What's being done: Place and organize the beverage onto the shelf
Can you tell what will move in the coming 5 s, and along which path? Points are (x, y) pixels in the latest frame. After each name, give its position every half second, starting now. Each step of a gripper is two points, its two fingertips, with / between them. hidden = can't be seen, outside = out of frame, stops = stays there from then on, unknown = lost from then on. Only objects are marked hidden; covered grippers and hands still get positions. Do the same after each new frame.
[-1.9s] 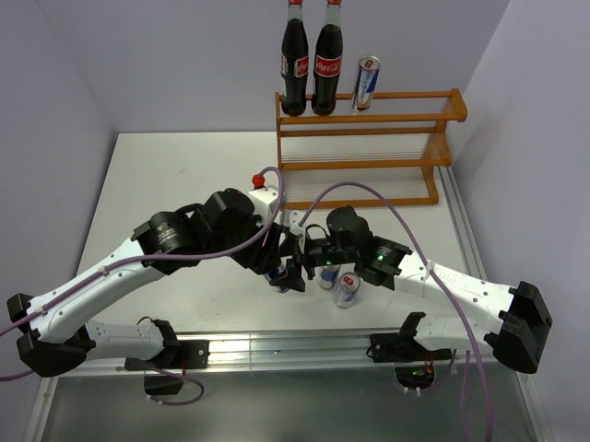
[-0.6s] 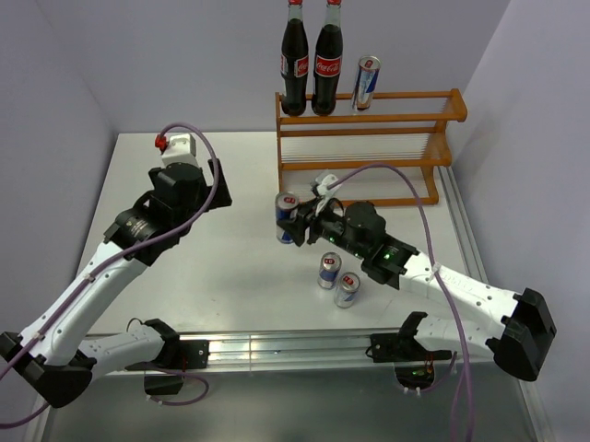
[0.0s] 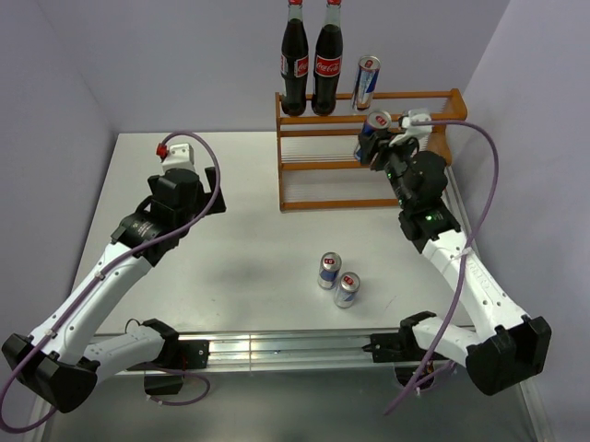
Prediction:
blue and silver Red Bull can: (372, 136) (386, 112) (396, 93) (391, 86) (387, 86) stops
robot's left gripper: (182, 199)/(218, 194) (184, 200)/(220, 197) (186, 200)/(222, 199) (187, 201)/(223, 200) (188, 201)/(224, 200) (189, 201)/(224, 200) (189, 201)/(224, 200) (190, 202)/(225, 201) (200, 200)/(234, 197) (253, 212)/(288, 214) (305, 234)/(341, 240)
robot's right gripper: (361, 134)/(382, 131) (387, 103)/(409, 100) (388, 91)/(408, 86) (382, 85)/(401, 80) (377, 86)/(394, 81) (374, 85)/(390, 79) (369, 91)/(395, 83) (373, 97)/(401, 90) (375, 131)/(410, 132) (385, 190)/(419, 199) (396, 203)/(428, 213)

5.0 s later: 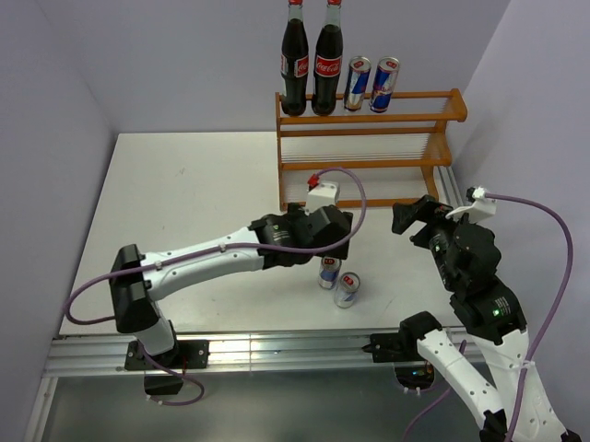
blue and silver Red Bull can: (329, 271) (329, 271) (327, 270) (300, 260) (284, 251) (287, 254) (291, 255) (304, 242) (339, 197) (398, 145) (416, 103)
robot's left gripper: (307, 236)/(342, 243) (314, 251)/(347, 259) (321, 257)/(340, 262) (277, 233)/(296, 234) (260, 229)/(278, 230) (279, 236)/(294, 240) (281, 237)/(296, 241) (271, 214)/(299, 221) (214, 186)/(250, 187) (206, 223)/(239, 232) (197, 217)/(230, 226)
robot's right gripper: (395, 203)/(427, 213) (385, 211)/(417, 218) (378, 213)/(409, 219) (361, 216)/(390, 218) (306, 241)/(326, 227) (286, 263)/(298, 240) (285, 265)/(293, 247) (287, 253)/(297, 235) (330, 197)/(349, 191) (391, 137)/(413, 138) (406, 105)/(428, 103)

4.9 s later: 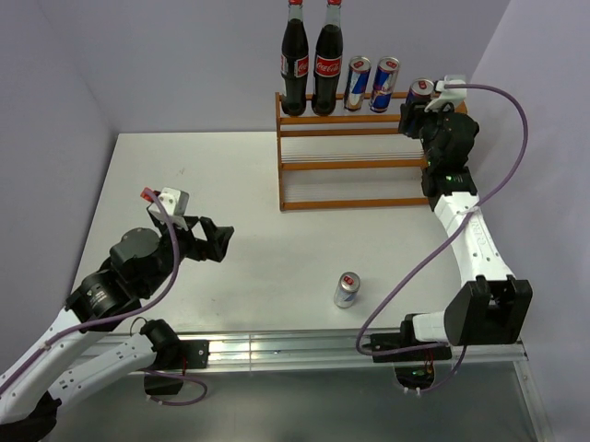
blue and silver Red Bull can: (415, 105) (419, 96) (411, 90) (407, 88) stops
robot's right gripper: (404, 105)/(426, 104) (406, 96)/(426, 92) (399, 92)/(417, 86) (396, 89)/(413, 84) (393, 88)/(410, 82) (390, 89)/(406, 82) (392, 87)/(409, 81) (394, 86)/(410, 80) (395, 84)/(411, 78) (394, 85)/(410, 79) (388, 100)/(412, 92)

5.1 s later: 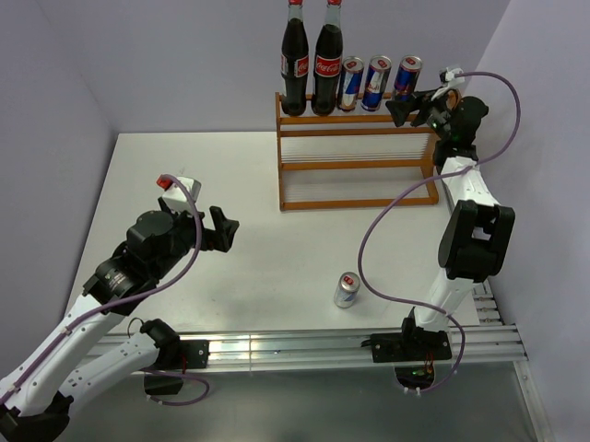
blue and silver Red Bull can: (347, 289) (347, 289) (347, 289) (347, 289) (347, 289) (344, 287) (312, 263) (274, 236) (278, 246) (282, 249) (284, 250)
robot's left gripper: (204, 214)/(237, 222) (208, 211)/(242, 217) (264, 213)/(298, 221) (317, 248)/(351, 263) (333, 270)/(364, 287) (342, 276)/(359, 286) (314, 263)/(331, 270) (259, 224)/(278, 225) (263, 229)/(280, 233) (271, 231)/(287, 236) (269, 231)/(287, 237)
robot's right gripper: (388, 102)/(412, 94) (407, 96)/(438, 95) (390, 142)/(425, 150) (402, 194)/(438, 200) (396, 211)/(430, 214) (397, 212)/(431, 214) (387, 213)/(419, 213) (340, 219)/(361, 215) (284, 253)/(300, 231) (275, 261)/(287, 241) (276, 260)/(286, 242)

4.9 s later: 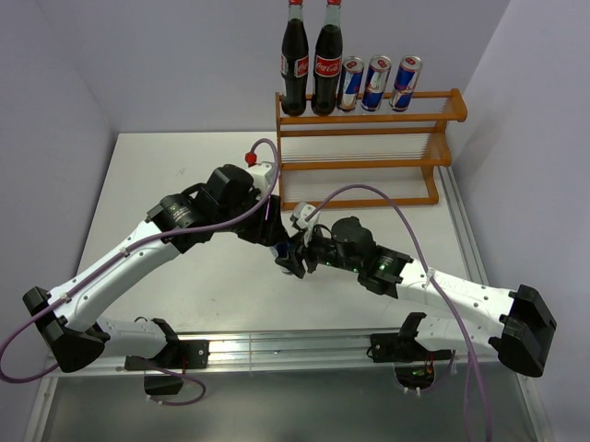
blue and silver Red Bull can: (283, 250) (289, 250) (346, 202) (399, 141) (434, 100) (435, 90) (438, 85) stops
robot's left gripper: (269, 232)/(285, 237) (262, 211)/(293, 219) (200, 202)/(234, 196) (189, 227)/(222, 223) (189, 223)/(222, 219) stops
robot's right gripper: (276, 260)/(285, 242) (282, 260)/(294, 244) (333, 207)/(352, 203) (391, 140)/(413, 142) (427, 99)/(449, 101) (424, 92)/(446, 92) (426, 88)/(447, 87) (424, 86)/(444, 84) (422, 86)/(447, 85) (423, 87)/(456, 86) (431, 101)/(467, 104)

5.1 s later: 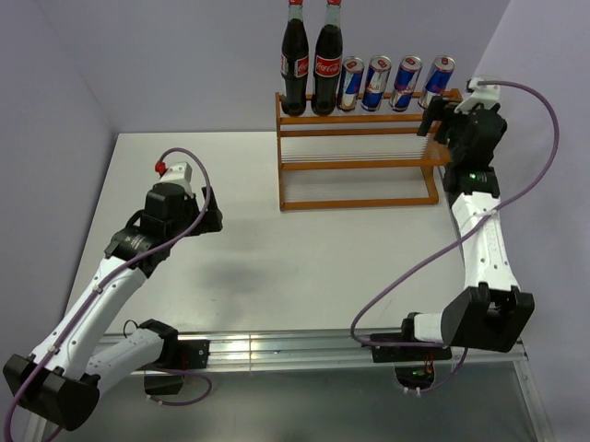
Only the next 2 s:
robot's left gripper: (187, 218)/(220, 215) (159, 211)/(194, 202) (146, 214)/(182, 203) (143, 219)/(180, 209) (134, 212)/(172, 201)
robot's right gripper: (426, 112)/(462, 116) (388, 185)/(424, 185) (393, 218)/(430, 219) (401, 227)/(439, 230) (402, 226)/(439, 230)

